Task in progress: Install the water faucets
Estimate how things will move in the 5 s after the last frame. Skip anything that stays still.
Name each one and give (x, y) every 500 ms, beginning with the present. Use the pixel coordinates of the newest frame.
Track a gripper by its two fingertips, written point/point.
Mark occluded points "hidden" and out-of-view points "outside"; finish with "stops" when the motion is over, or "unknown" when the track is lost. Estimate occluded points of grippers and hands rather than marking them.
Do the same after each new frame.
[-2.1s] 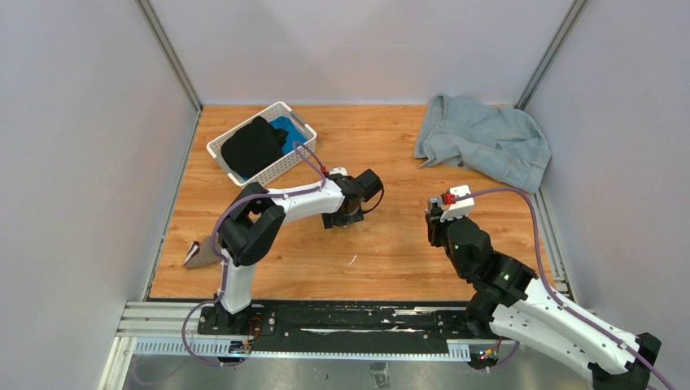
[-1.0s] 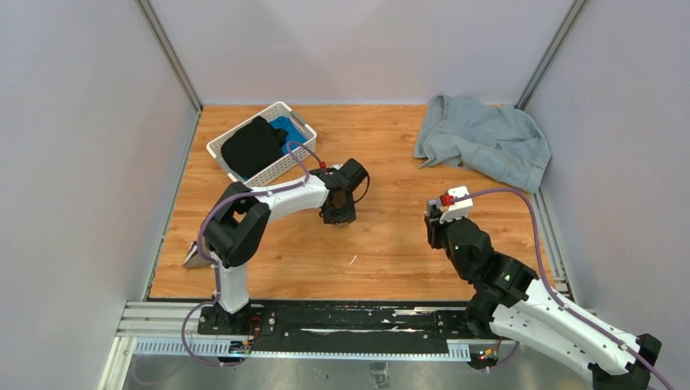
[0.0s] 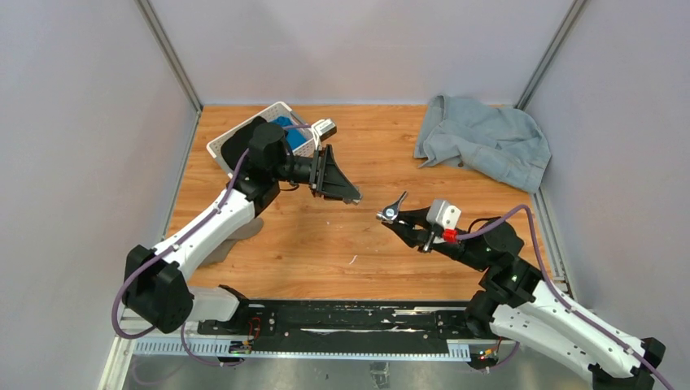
chrome faucet: (390, 211) (381, 202) (377, 202) (371, 203) (366, 200) (365, 198) (365, 195) (365, 190) (365, 185) (368, 179) (370, 176)
small metal pipe fitting: (351, 200) (351, 193) (350, 191) (348, 193) (346, 191) (345, 189) (344, 187) (343, 185) (343, 184) stops
robot's left gripper: (360, 198)/(360, 195) (358, 192)/(359, 185) (358, 191)/(358, 183) (356, 194)/(357, 184) (354, 193)/(354, 182) (354, 191)/(355, 180) (354, 191)/(355, 180) (353, 190)/(354, 179) (353, 185)/(353, 175) stops
robot's right gripper: (382, 219)/(386, 211) (375, 202)/(379, 194) (368, 202)/(372, 194) (365, 202)/(368, 194) (358, 198)/(362, 190) (359, 193)/(363, 185) (357, 194)/(361, 186) (353, 195)/(357, 187) (354, 188)/(359, 181) stops

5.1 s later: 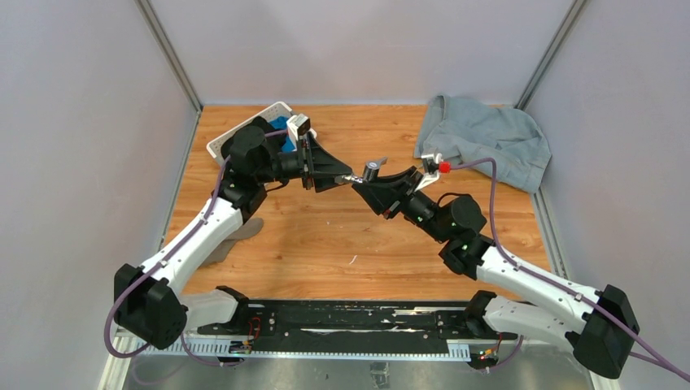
chrome faucet: (370, 176) (370, 175) (370, 174) (367, 172) (365, 170) (361, 172) (355, 181) (354, 187) (354, 193) (350, 188) (348, 179)
small metal pipe fitting: (343, 179) (345, 178) (346, 178) (343, 176) (340, 174) (338, 177) (335, 188) (333, 193) (332, 194) (329, 186) (324, 173)
robot's left gripper: (352, 180)/(353, 170) (353, 176)/(354, 169) (350, 174)/(350, 173) (351, 172)/(350, 175) (348, 170)/(349, 177) (345, 173)/(349, 182) (342, 181)/(347, 196) (341, 186)/(345, 203) (337, 184)/(343, 199) (328, 178)/(335, 189) (327, 167)/(332, 175)
robot's right gripper: (354, 183)/(357, 179) (357, 178)/(359, 177) (356, 179)/(357, 180) (356, 179)/(357, 181) (353, 175)/(352, 178) (351, 178)/(350, 182) (347, 185)/(346, 191) (346, 191)/(346, 196) (347, 187)/(344, 200) (350, 188)/(346, 204) (392, 186)/(395, 179)

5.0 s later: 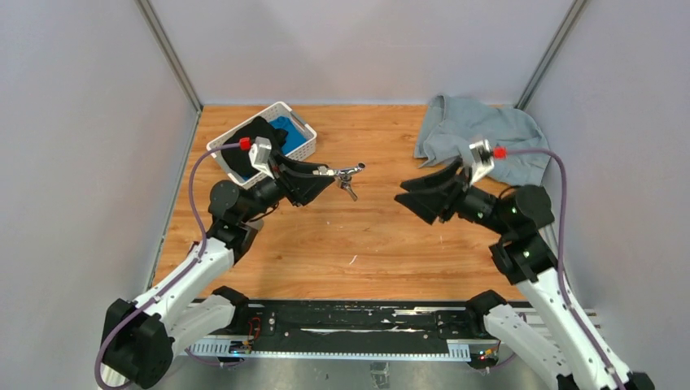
robot's right gripper: (396, 192)/(400, 182) (379, 194)/(388, 174) (364, 178)/(367, 165) (353, 187)/(349, 176) (352, 194)/(346, 185) (346, 195)/(345, 189) (341, 196)/(340, 193) (344, 196)/(343, 194) stops

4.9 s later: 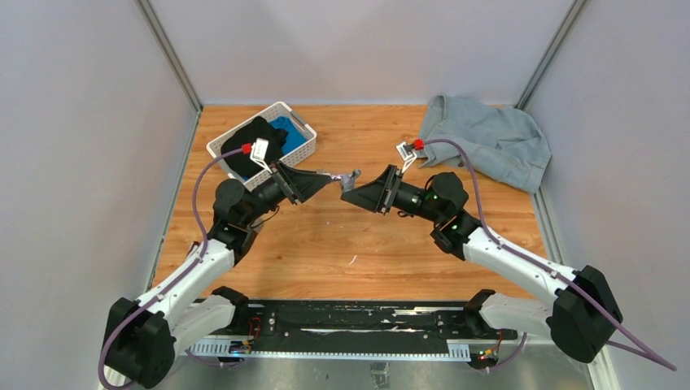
chrome faucet: (347, 180) (351, 191) (354, 200) (355, 201) (357, 202) (357, 207) (352, 211) stops
small metal pipe fitting: (325, 175) (329, 186) (332, 194) (333, 195) (334, 196) (334, 200) (333, 199) (332, 200) stops
robot's left gripper: (326, 175)/(330, 176) (330, 195)/(335, 192) (334, 191)/(338, 186) (335, 191)/(339, 184) (339, 197)/(343, 188) (340, 201)/(343, 192) (339, 200)/(342, 191) (337, 198)/(339, 191) (339, 202)/(342, 195) stops
robot's right gripper: (341, 196)/(344, 196) (374, 205)/(379, 181) (376, 223)/(385, 196) (371, 226)/(382, 193) (369, 213)/(378, 187) (358, 207)/(364, 186) (356, 204)/(358, 196) (351, 209)/(354, 200) (358, 221)/(371, 195) (362, 231)/(374, 198) (354, 225)/(358, 206)

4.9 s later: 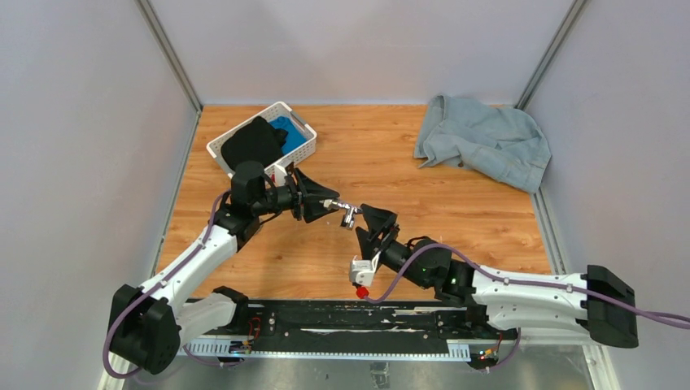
chrome faucet: (349, 213) (347, 219) (344, 224) (343, 225) (343, 224) (349, 216) (357, 211) (353, 196) (349, 208) (346, 222) (344, 222)
robot's right gripper: (355, 227)/(359, 206) (350, 212)/(352, 204) (345, 220)/(345, 214) (343, 223)/(342, 219) (343, 222)/(345, 216) (340, 221)/(346, 215) (347, 216)/(352, 214) (364, 216)/(381, 205) (363, 234)/(368, 208) (358, 223)/(353, 210) (346, 216)/(344, 212)

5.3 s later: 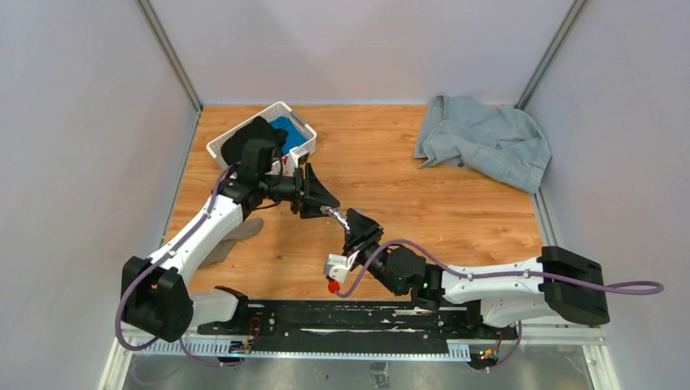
chrome faucet: (343, 221) (345, 223) (351, 212) stops
robot's right gripper: (343, 217)/(346, 210) (336, 222)/(343, 215) (346, 207)/(348, 208) (357, 206)/(361, 212) (372, 230)/(387, 205) (358, 232)/(366, 205) (349, 214)/(351, 205) (351, 209)/(355, 203) (348, 209)/(351, 209) (375, 219)/(389, 204) (350, 226)/(365, 197)

